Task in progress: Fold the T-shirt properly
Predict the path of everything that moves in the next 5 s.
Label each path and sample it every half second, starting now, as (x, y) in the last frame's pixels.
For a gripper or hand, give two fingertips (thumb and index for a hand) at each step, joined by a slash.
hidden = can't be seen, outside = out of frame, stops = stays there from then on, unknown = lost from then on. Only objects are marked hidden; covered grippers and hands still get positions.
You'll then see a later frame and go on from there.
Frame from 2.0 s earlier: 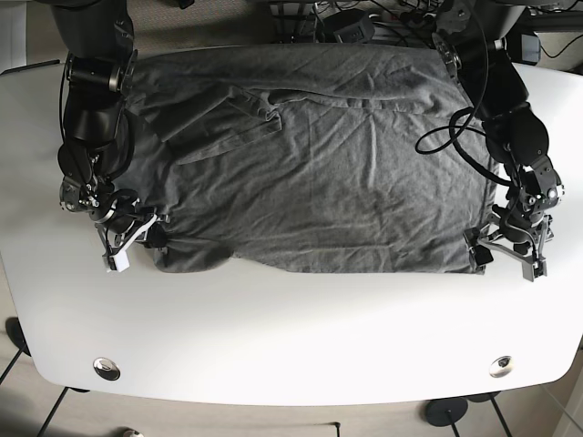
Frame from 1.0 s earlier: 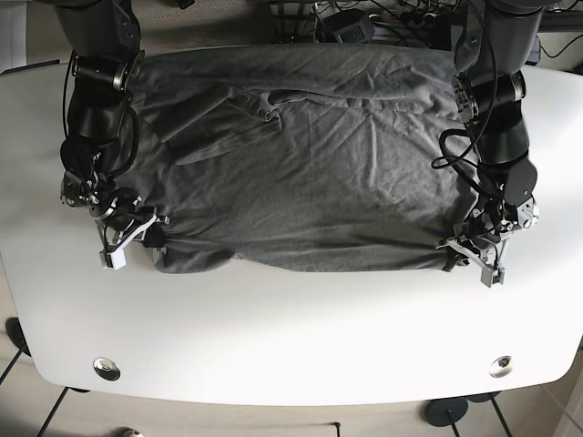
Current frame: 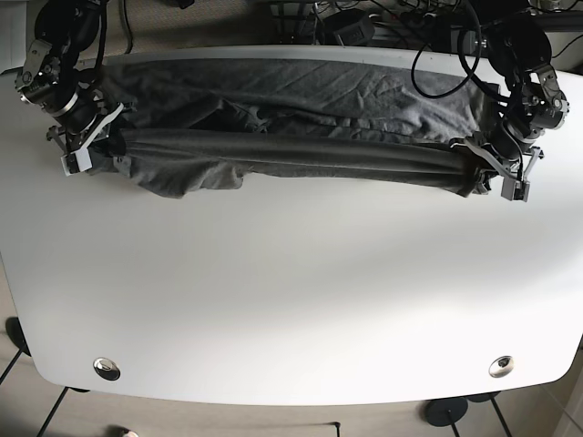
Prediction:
gray T-shirt: (293, 123) (295, 121) (296, 119) (295, 121) (290, 120) (291, 120) (293, 125) (289, 147) (286, 169) (284, 178) (284, 178)
robot's left gripper: (479, 184)/(477, 184) (494, 151)/(469, 148) (485, 164)/(464, 163) (479, 159)/(460, 158) (481, 158)/(462, 157) (487, 164)/(466, 162) (482, 153)/(463, 152) (488, 201)/(469, 203) (505, 172)/(476, 169) (485, 175)/(459, 177) (480, 181)/(455, 185)
robot's right gripper: (118, 156)/(115, 157) (128, 130)/(99, 135) (174, 184)/(145, 186) (154, 193)/(151, 194) (135, 138)/(131, 138) (147, 133)/(114, 137) (152, 114)/(145, 115) (148, 188)/(141, 188) (142, 190)/(135, 191) (141, 190)/(134, 190) (143, 184)/(135, 185)

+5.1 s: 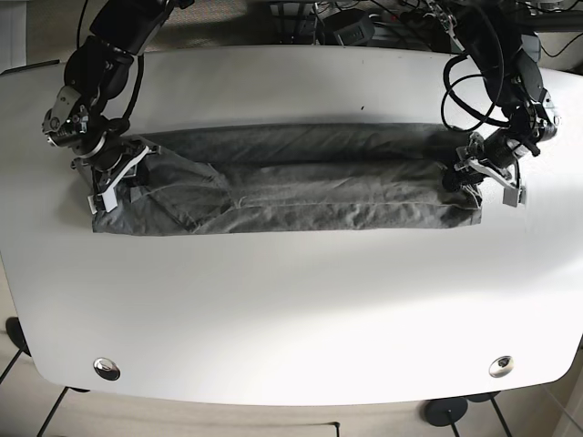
gray T-shirt: (284, 178) (270, 180) (243, 180) (238, 180) stops
robot's left gripper: (469, 185)/(449, 190) (424, 219)/(420, 217) (322, 208)/(317, 205) (288, 212)/(262, 198) (375, 226)/(353, 216) (464, 212)/(455, 210) (463, 198)/(455, 196) (463, 197)/(455, 195) (451, 197)/(443, 194) (359, 206)/(352, 200) (370, 203)/(363, 197)
robot's right gripper: (144, 184)/(136, 185) (143, 184)/(135, 185) (147, 190)/(140, 189) (147, 189)/(140, 189) (194, 211)/(160, 224) (326, 137)/(310, 180) (330, 154)/(321, 184) (320, 151)/(319, 156) (264, 140)/(261, 151) (234, 209)/(213, 223) (281, 207)/(264, 213)

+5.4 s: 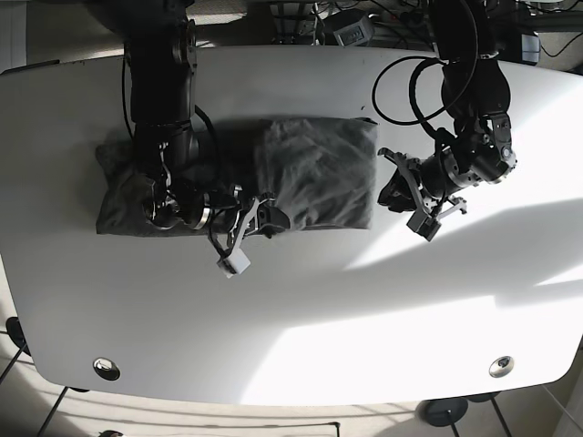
gray T-shirt: (237, 179) (232, 186) (230, 189) (237, 191) (238, 190) (259, 193) (288, 193) (305, 192) (306, 191) stops
robot's left gripper: (391, 209)/(383, 204) (377, 209)/(370, 203) (330, 226)/(323, 223) (335, 210)/(328, 207) (334, 210)/(327, 207) (332, 209)/(326, 206) (332, 209)/(326, 206) (329, 209)/(323, 206) (457, 219)/(450, 218) (414, 205)/(408, 202) (415, 187)/(409, 184)
robot's right gripper: (281, 229)/(280, 230) (257, 237)/(222, 247) (88, 220)/(55, 209) (125, 199)/(99, 185) (145, 189)/(141, 187) (160, 210)/(157, 211) (307, 215)/(303, 217) (334, 205)/(295, 225) (382, 195)/(346, 219) (342, 219)/(305, 244) (372, 222)/(338, 246)

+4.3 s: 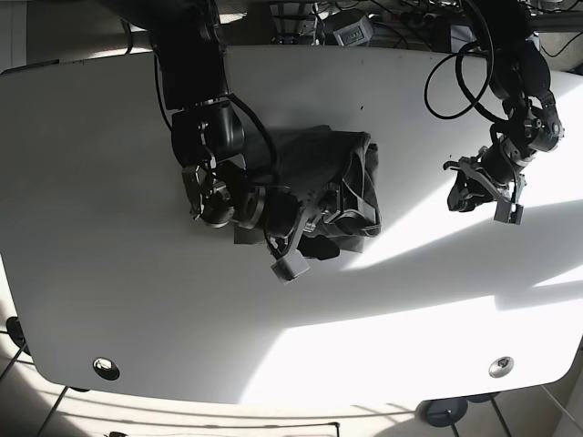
gray T-shirt: (307, 188) (307, 188) (308, 187) (308, 187) (307, 190) (306, 196) (307, 199) (308, 199) (311, 200) (319, 203) (328, 208)
robot's left gripper: (461, 212)/(454, 211) (414, 188)/(408, 185) (428, 186)/(421, 183) (428, 187)/(421, 184) (428, 187)/(421, 184) (428, 187)/(421, 184) (395, 194)/(388, 190) (333, 201)/(327, 197) (363, 194)/(357, 191) (370, 201)/(364, 198) (377, 219)/(371, 217)
robot's right gripper: (375, 224)/(338, 250) (384, 230)/(350, 255) (347, 233)/(328, 243) (366, 219)/(347, 232) (359, 234)/(356, 235) (346, 271)/(343, 273) (341, 281)/(298, 295) (234, 251)/(231, 251) (225, 235)/(222, 235) (229, 256)/(225, 257) (256, 227)/(253, 228)

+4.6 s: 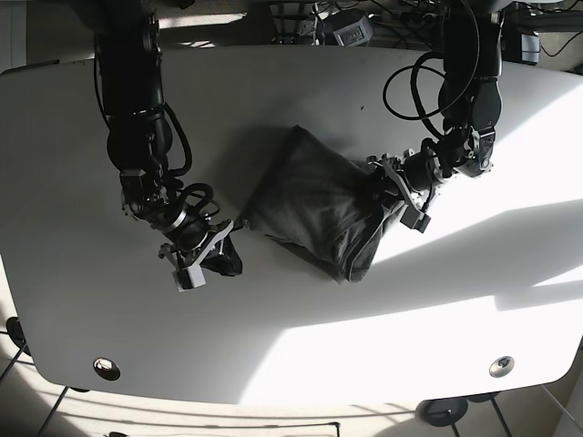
gray T-shirt: (321, 203) (330, 209) (340, 214) (343, 217) (382, 216) (508, 185) (569, 159) (574, 151) stops
robot's left gripper: (373, 200)/(367, 198) (379, 231)/(373, 229) (371, 273)/(365, 272) (382, 295)/(351, 294) (362, 233)/(329, 220) (534, 198)/(507, 188) outside/(576, 179) (504, 219)/(473, 208) (425, 156)/(390, 150) (397, 20)/(359, 12) (403, 43)/(365, 36)
robot's right gripper: (233, 269)/(230, 269) (248, 214)/(245, 215) (285, 177)/(283, 179) (259, 193)/(256, 195) (239, 204)/(236, 205) (240, 204)/(237, 205) (243, 204)/(240, 206) (222, 178)/(219, 179) (183, 113)/(179, 114) (160, 30)/(156, 30) (148, 46)/(145, 46)

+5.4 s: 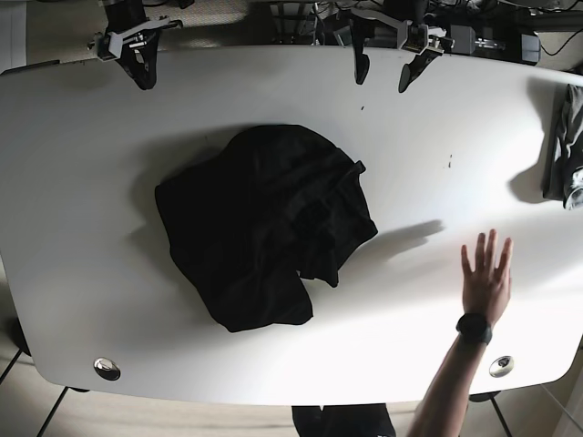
black T-shirt: (263, 225) (263, 225) (263, 225) (263, 225) (267, 211) (261, 200) (263, 198) (266, 206) (272, 229) (277, 248) (277, 248)
human hand: (509, 276)/(509, 239) (560, 178)/(575, 161) outside outside outside outside outside outside outside outside outside
robot's left gripper: (402, 77)/(365, 70) (401, 125)/(356, 117) (402, 136)/(357, 128) (410, 143)/(366, 136) (410, 143)/(366, 136) (419, 164)/(376, 155) (434, 173)/(392, 167) (440, 188)/(398, 185) stops
robot's right gripper: (147, 86)/(144, 86) (183, 169)/(159, 175) (198, 257)/(175, 262) (328, 232)/(293, 266) (331, 209)/(296, 237) (325, 180)/(291, 215) (328, 186)/(320, 195) (308, 270)/(306, 272) (283, 332)/(281, 334) (303, 334)/(264, 364) (329, 276)/(292, 292)

